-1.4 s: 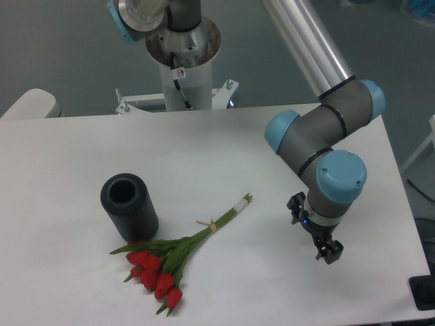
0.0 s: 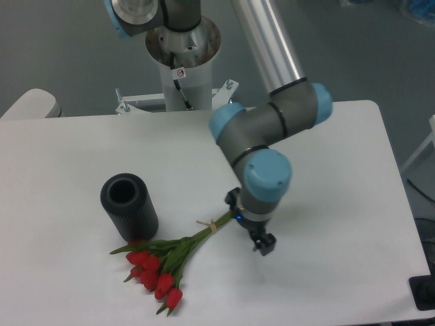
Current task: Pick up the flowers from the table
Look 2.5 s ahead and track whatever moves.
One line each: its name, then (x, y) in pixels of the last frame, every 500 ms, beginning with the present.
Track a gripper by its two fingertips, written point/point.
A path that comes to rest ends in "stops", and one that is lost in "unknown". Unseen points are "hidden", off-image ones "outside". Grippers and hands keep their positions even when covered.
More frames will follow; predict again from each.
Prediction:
bouquet of red tulips: (175, 256) (175, 256) (177, 257) (183, 262) (190, 266) (195, 270)
robot gripper: (232, 215)/(256, 250) (206, 221)/(232, 251) (188, 228)/(213, 253) (197, 236)/(216, 254) (206, 243)/(218, 255) (213, 249)/(220, 256)

